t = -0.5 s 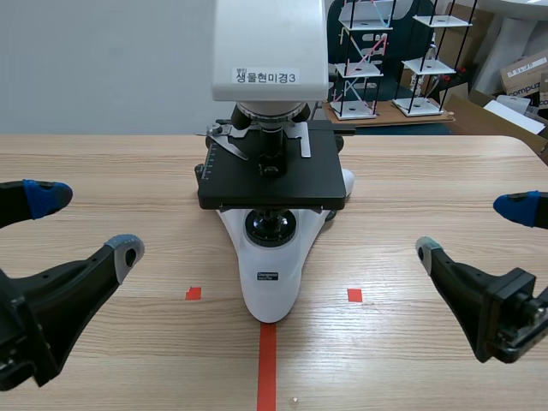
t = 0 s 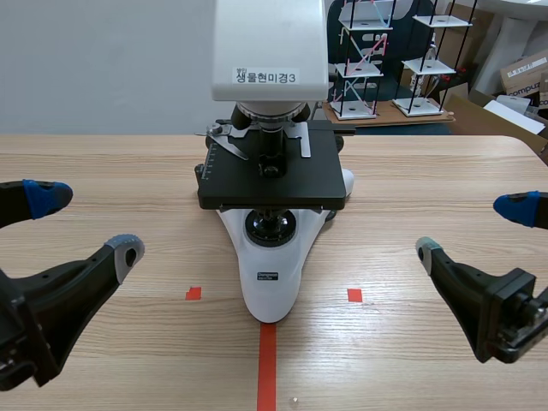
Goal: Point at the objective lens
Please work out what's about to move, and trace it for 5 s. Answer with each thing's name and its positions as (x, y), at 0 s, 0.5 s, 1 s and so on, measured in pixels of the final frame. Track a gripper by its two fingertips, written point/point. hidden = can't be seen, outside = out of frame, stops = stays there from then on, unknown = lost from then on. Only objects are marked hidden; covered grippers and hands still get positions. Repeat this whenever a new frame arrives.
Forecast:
robot's left gripper: (72, 198)/(130, 236) (72, 198)/(130, 236) (72, 198)/(130, 236) (98, 214)/(98, 214) (141, 185)/(141, 185) (175, 154)/(175, 154) (208, 144)/(208, 144) (213, 148)/(213, 148) stops

